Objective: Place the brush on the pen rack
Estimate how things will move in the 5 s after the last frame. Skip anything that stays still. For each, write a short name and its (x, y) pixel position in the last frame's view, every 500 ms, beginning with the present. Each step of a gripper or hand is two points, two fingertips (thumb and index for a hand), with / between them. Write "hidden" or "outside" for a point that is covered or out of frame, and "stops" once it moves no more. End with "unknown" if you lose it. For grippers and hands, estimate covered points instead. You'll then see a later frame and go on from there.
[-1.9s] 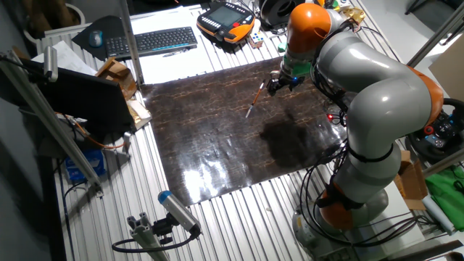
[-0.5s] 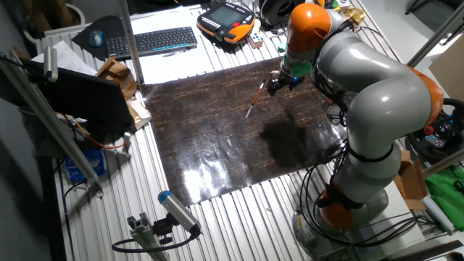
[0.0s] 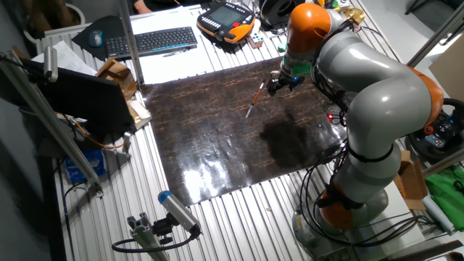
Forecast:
gripper: (271, 94)/(289, 90) (271, 94)/(289, 90) (274, 95)/(286, 91) (278, 95)/(282, 93) (280, 94)/(280, 94) (280, 94)/(280, 94) (280, 94)/(280, 94) (280, 94)/(280, 94) (277, 93)/(277, 93) (267, 89)/(267, 89) (261, 88)/(261, 88)

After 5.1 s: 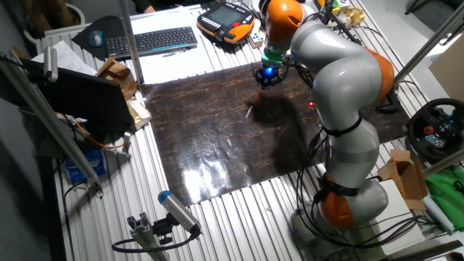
gripper: (261, 88)/(261, 88) (262, 88)/(262, 88) (259, 88)/(261, 89) (254, 88)/(260, 90) (252, 89)/(258, 91) (250, 92)/(255, 94) (250, 93)/(256, 96) (251, 95)/(257, 97) (252, 96)/(255, 98) (253, 97)/(254, 97) (256, 92)/(257, 93)

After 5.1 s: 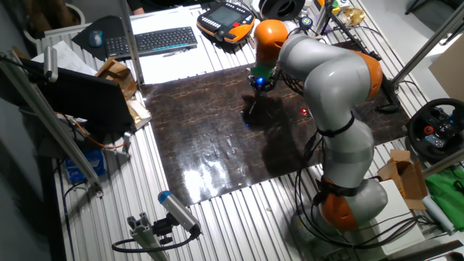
orange-handled paint brush: (257, 95) (266, 90) (270, 88) (268, 89) (266, 89) (266, 88) (276, 80) (289, 73) (292, 73) (291, 73) (302, 67)
gripper: (257, 91)/(258, 91) (266, 83)/(267, 84) (268, 83)/(269, 84) (268, 83)/(269, 84) (268, 83)/(269, 84) (269, 82)/(270, 83) (278, 74)/(279, 75) (293, 66)/(294, 66) (295, 65)/(296, 66) (296, 64)/(297, 65) (309, 56)/(310, 57)

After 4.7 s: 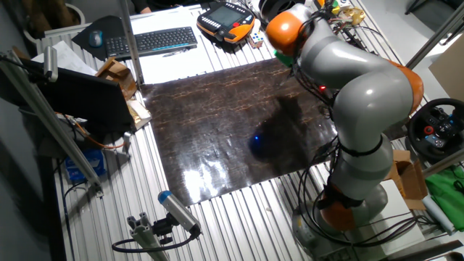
orange-handled paint brush: (293, 71) (309, 64) (310, 68) (312, 68) (314, 68) stops
gripper: (301, 61)/(301, 62) (313, 54)/(314, 55) (316, 58)/(317, 58) (318, 58)/(319, 59) (318, 59)/(319, 60) (320, 60)/(321, 61) (321, 60)/(322, 61) (323, 59)/(324, 59) (320, 59)/(321, 60) (318, 59)/(322, 61) (309, 62)/(309, 62)

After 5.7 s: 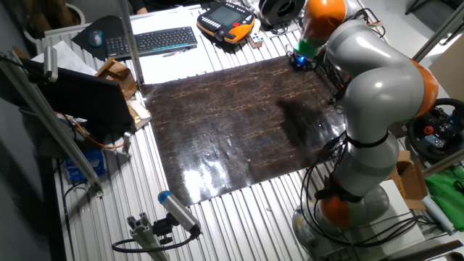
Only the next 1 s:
human hand: outside (173, 4)/(170, 9) (182, 25)/(181, 33)
gripper: (293, 71)/(293, 71) (289, 79)/(289, 79) (288, 82)/(288, 82)

